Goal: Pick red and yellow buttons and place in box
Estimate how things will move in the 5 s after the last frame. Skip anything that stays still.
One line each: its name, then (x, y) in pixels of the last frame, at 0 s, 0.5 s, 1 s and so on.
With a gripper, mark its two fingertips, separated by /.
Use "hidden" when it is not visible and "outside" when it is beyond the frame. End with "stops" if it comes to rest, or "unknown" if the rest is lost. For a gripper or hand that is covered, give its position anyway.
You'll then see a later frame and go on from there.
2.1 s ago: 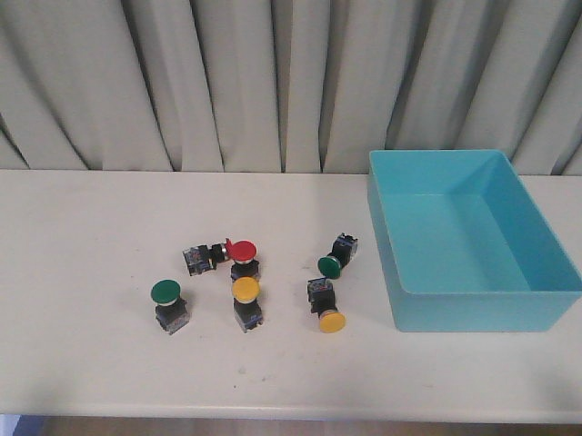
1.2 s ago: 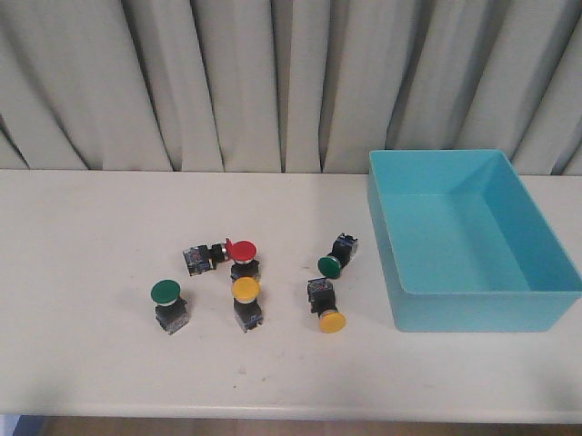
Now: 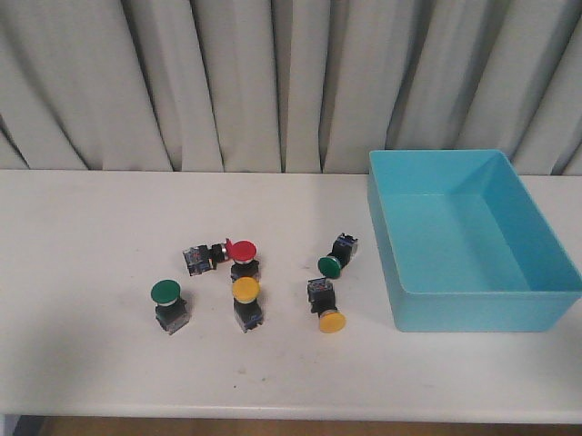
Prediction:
red push button: (244, 262) (244, 262) (244, 262) (244, 262) (244, 262) (244, 262) (244, 262) (244, 262) (244, 261) (239, 219) (206, 253)
robot's left gripper: outside outside outside (68, 245)/(110, 277) (190, 251)/(221, 284) (231, 231)/(262, 255) (234, 231)/(264, 250) (239, 248)/(265, 266) (243, 252)/(260, 263) (232, 193)/(252, 205) (158, 189)/(182, 205)

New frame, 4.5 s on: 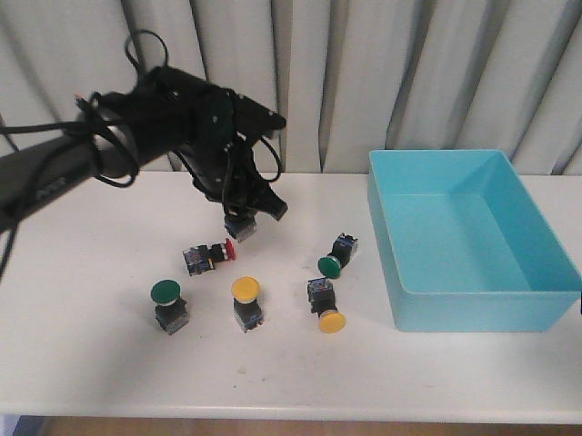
red push button: (239, 219) (206, 252) (174, 286) (197, 318) (260, 334) (287, 335) (288, 335) (289, 336) (317, 331) (457, 280) (563, 230)
robot's left gripper: (233, 194)/(253, 207) (159, 188)/(183, 204) (141, 271)/(164, 290) (176, 289)/(195, 314) (262, 303)/(267, 343) (288, 307)/(289, 352) (288, 308)/(289, 353) (288, 308)/(289, 353) (286, 294)/(288, 374) (251, 284)/(255, 353) (226, 277)/(234, 341)
robot's right gripper: outside outside outside (540, 340)/outside (413, 368)/(429, 325) (303, 376)/(309, 313) (290, 365)/(297, 310) (294, 365)/(297, 330) (296, 367)/(299, 333) (412, 325)/(422, 297) (558, 257)/outside

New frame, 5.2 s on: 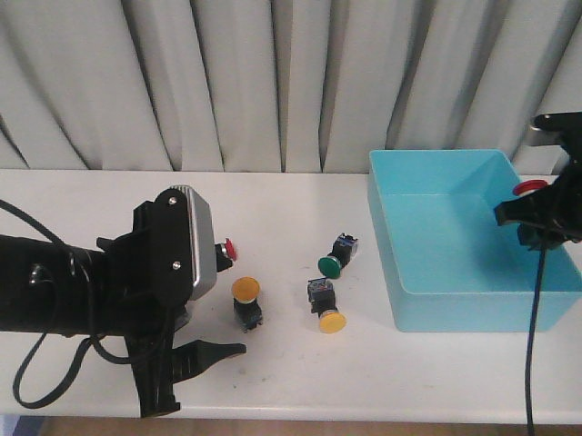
red push button: (537, 215) (482, 246) (474, 261) (469, 269) stops
robot's left gripper: (226, 277)/(234, 341) (226, 278)/(234, 342) (226, 278)/(234, 342) (226, 286)/(233, 351) (226, 285)/(233, 350) (226, 286)/(233, 351) (208, 269)/(236, 306) (234, 266)/(256, 298) (240, 291)/(258, 318) (239, 294)/(251, 312) (207, 207)/(225, 228)
robot's right gripper: (519, 237)/(542, 235) (466, 261)/(484, 260) (464, 277)/(483, 276) (466, 251)/(495, 251) (491, 202)/(530, 196) (545, 350)/outside stops

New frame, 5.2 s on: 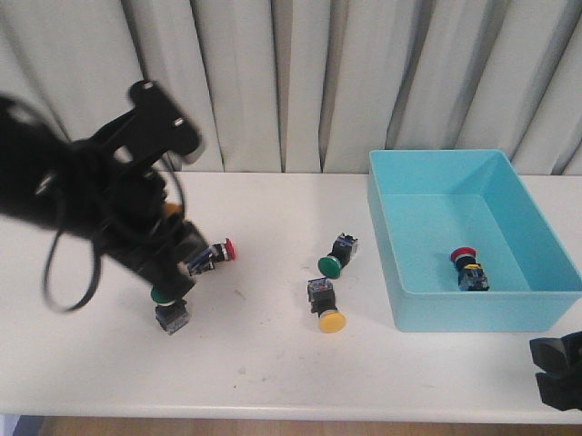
yellow push button: (185, 238) (169, 298) (241, 347) (285, 326) (287, 331) (287, 333) (287, 334) (293, 337) (392, 265) (494, 190) (461, 210)
robot's left gripper: (172, 222)/(191, 246) (153, 285)/(174, 309) (236, 334)/(250, 363) (286, 306)/(292, 347) (290, 311)/(294, 354) (292, 316)/(295, 359) (291, 316)/(295, 359) (290, 298)/(296, 377) (242, 267)/(258, 328) (237, 265)/(255, 325) (243, 279)/(258, 341)
robot's right gripper: (545, 354)/outside (545, 355)/outside (523, 372)/(563, 357) (420, 378)/(440, 333) (320, 380)/(322, 316) (309, 372)/(311, 320) (307, 370)/(309, 328) (311, 369)/(312, 328) (440, 291)/(459, 261) (492, 216)/(523, 207) (448, 231)/(470, 229)

